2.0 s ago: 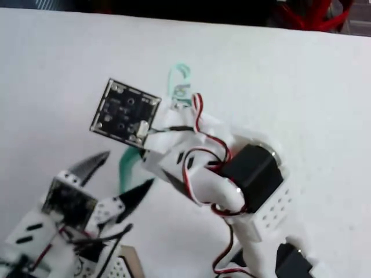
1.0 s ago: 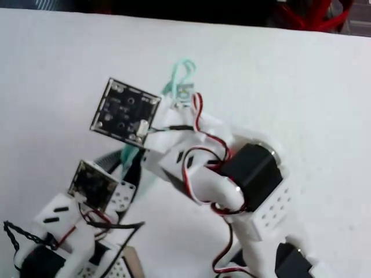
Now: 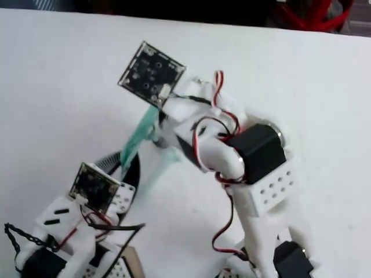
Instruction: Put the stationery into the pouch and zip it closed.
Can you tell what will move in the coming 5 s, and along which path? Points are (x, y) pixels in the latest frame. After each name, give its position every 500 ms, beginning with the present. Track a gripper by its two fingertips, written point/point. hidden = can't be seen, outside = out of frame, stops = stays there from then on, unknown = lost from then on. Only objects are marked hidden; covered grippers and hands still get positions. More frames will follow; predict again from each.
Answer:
clear pouch with mint zipper: (158, 136) (155, 138) (157, 141) (157, 141) (156, 139) (155, 136) (155, 134) (157, 134) (158, 132) (161, 130) (163, 129)
left gripper: (132, 149)/(138, 152) (132, 149)/(138, 152) (132, 151)/(139, 153) (132, 151)/(138, 153) (132, 149)/(138, 151) (134, 147)/(140, 149) (134, 147)/(141, 149) (134, 147)/(141, 148) (135, 147)/(142, 149) (138, 149)/(145, 151) (140, 148)/(147, 151)
right gripper: (163, 108)/(169, 103) (152, 129)/(180, 96) (144, 143)/(155, 129) (139, 147)/(144, 142) (142, 140)/(146, 136) (152, 123)/(156, 119) (156, 114)/(160, 110) (161, 105)/(165, 101) (177, 87)/(181, 84) (194, 72)/(198, 68) (201, 66)/(206, 63)

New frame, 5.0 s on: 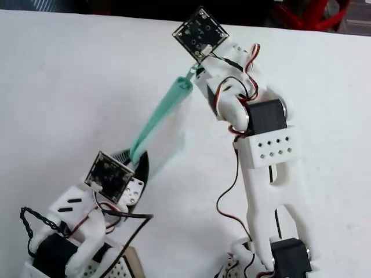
clear pouch with mint zipper: (163, 129) (163, 126) (163, 124) (157, 117) (146, 103) (142, 73) (169, 74) (190, 108) (189, 130) (191, 164) (192, 172)
left gripper: (140, 148)/(147, 151) (138, 145)/(145, 147) (135, 142)/(144, 143) (131, 127)/(140, 127) (129, 104)/(136, 104) (131, 66)/(138, 67) (171, 54)/(178, 58) (220, 100)/(225, 104) (225, 127)/(229, 131) (205, 116)/(221, 141) (134, 95)/(157, 114)
right gripper: (201, 66)/(206, 63) (201, 84)/(217, 75) (201, 103)/(228, 86) (215, 127)/(239, 115) (246, 142)/(259, 140) (246, 142)/(259, 140) (255, 141)/(268, 140) (276, 139)/(288, 140) (283, 139)/(295, 142) stops

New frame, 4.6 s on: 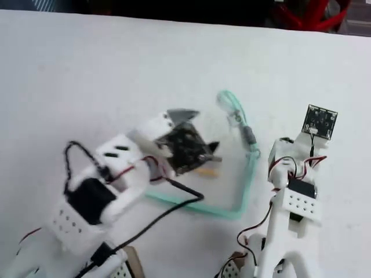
clear pouch with mint zipper: (192, 172) (192, 172) (192, 172) (192, 172) (192, 172) (193, 170) (198, 164) (208, 155) (216, 148) stops
left gripper: (200, 112)/(220, 142) (118, 91)/(141, 107) (120, 120)/(130, 129) (112, 120)/(123, 125) (105, 119)/(117, 123) (106, 120)/(117, 123) (106, 120)/(117, 123) (106, 120)/(117, 123) (106, 120)/(117, 123) (106, 120)/(117, 123) (80, 119)/(93, 120)
right gripper: (284, 139)/(296, 142) (284, 139)/(296, 142) (266, 144)/(278, 144) (252, 145)/(263, 143) (243, 141)/(254, 139) (244, 134)/(253, 132) (253, 123)/(261, 123) (260, 116)/(267, 116) (261, 108)/(269, 109) (241, 101)/(250, 96) (167, 126)/(176, 120)

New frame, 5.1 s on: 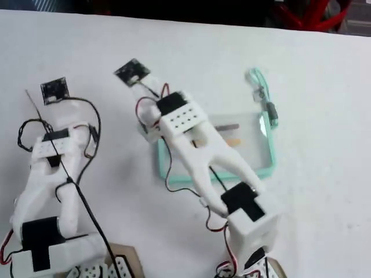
left gripper: (75, 119)/(88, 119) (74, 118)/(87, 118) (75, 118)/(88, 118) (74, 116)/(87, 116) (71, 83)/(87, 83) (77, 91)/(96, 94) (39, 170)/(63, 169) (9, 237)/(34, 234) outside (44, 191)/(68, 189) (77, 141)/(85, 140)
right gripper: (152, 131)/(161, 125) (159, 133)/(166, 127) (166, 120)/(173, 116) (232, 82)/(243, 78) (294, 100)/(306, 100) (274, 123)/(285, 120) (260, 147)/(277, 138) (285, 225)/(292, 223) outside (304, 261)/(311, 261) (282, 180)/(288, 180)

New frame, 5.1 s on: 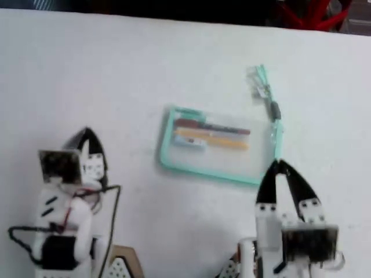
left gripper: (85, 128)/(89, 127) (92, 142)/(98, 141) (96, 163)/(102, 163) (100, 180)/(106, 182) (98, 185)/(104, 186) stops
right gripper: (276, 160)/(282, 160) (265, 151)/(271, 151) (258, 169)/(265, 169) (253, 185)/(260, 186) (252, 192)/(259, 192) stops

